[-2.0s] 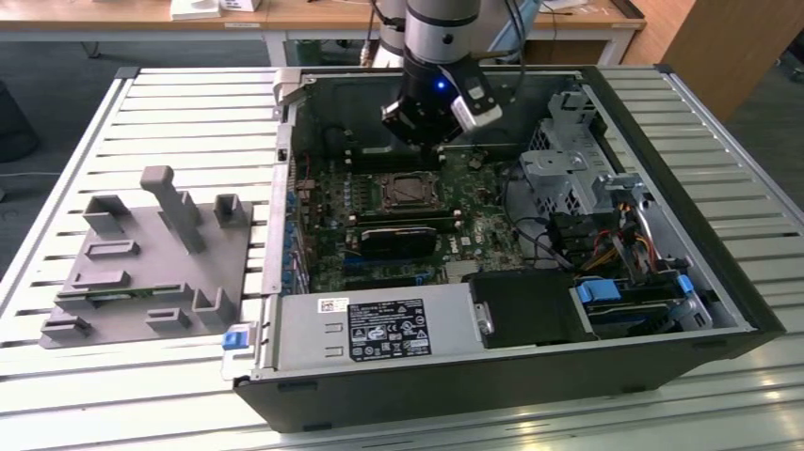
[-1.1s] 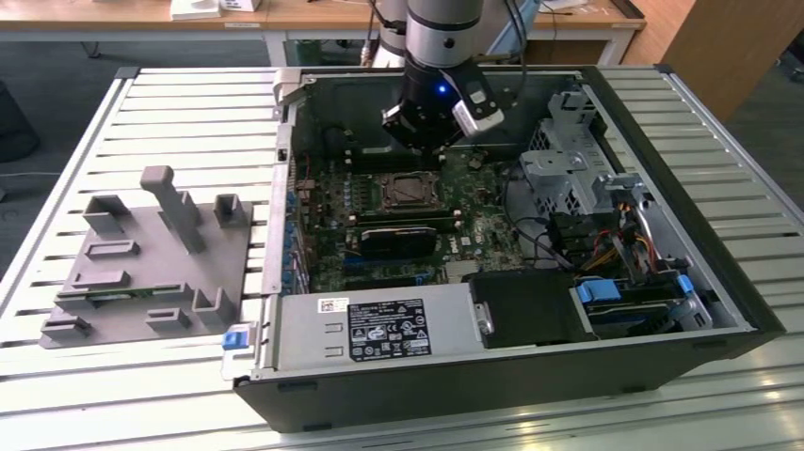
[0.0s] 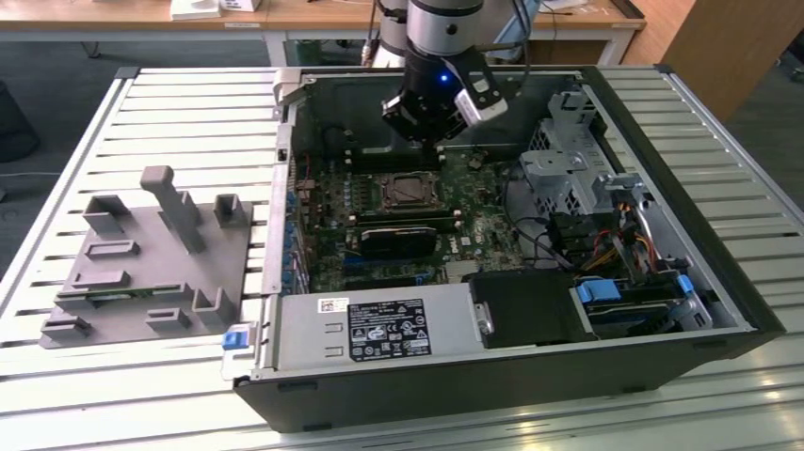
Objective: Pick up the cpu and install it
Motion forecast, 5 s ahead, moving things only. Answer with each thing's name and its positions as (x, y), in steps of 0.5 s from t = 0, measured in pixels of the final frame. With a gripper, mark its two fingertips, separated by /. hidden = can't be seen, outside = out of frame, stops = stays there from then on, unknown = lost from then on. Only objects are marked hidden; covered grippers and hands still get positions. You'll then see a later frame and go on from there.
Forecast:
gripper: (425, 164)/(424, 164) (425, 165)/(425, 165) (427, 170)/(426, 170) (427, 173)/(427, 173) stops

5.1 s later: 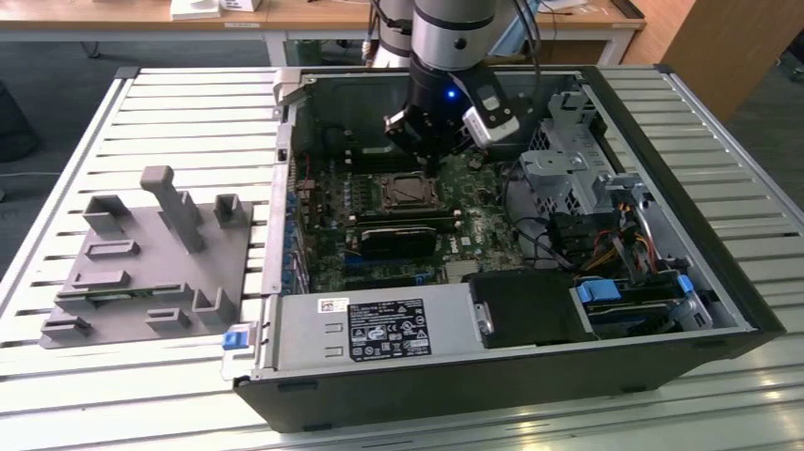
metal CPU socket lever: (432, 193) (432, 193) (430, 193) (427, 193) (424, 194) (421, 195) (419, 197) (417, 198) stops
gripper: (429, 179)/(429, 179) (430, 181)/(429, 181) (429, 184)/(428, 184) (424, 188)/(423, 188) (422, 193)/(421, 193) (418, 196)/(418, 196) (413, 198)/(413, 198) (408, 200)/(407, 200) stops

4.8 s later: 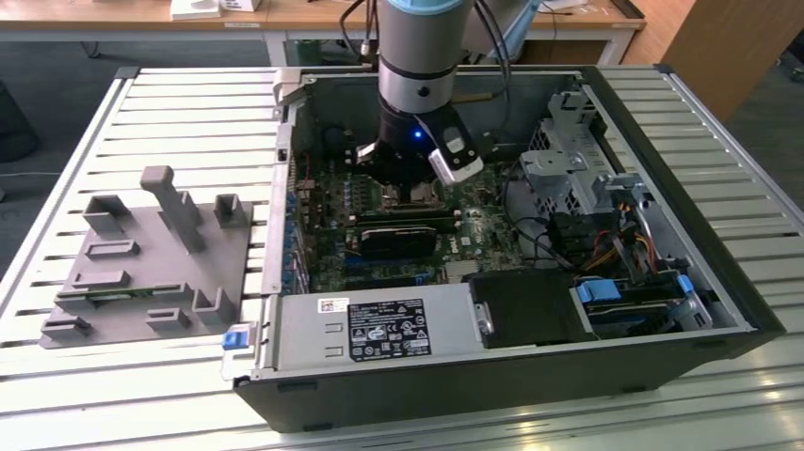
gripper: (403, 204)/(403, 204) (403, 204)/(402, 204) (402, 207)/(402, 207) (399, 209)/(398, 209) (398, 213)/(397, 213) (397, 214)/(396, 214) (395, 216)/(394, 216) (389, 216)/(389, 216) stops

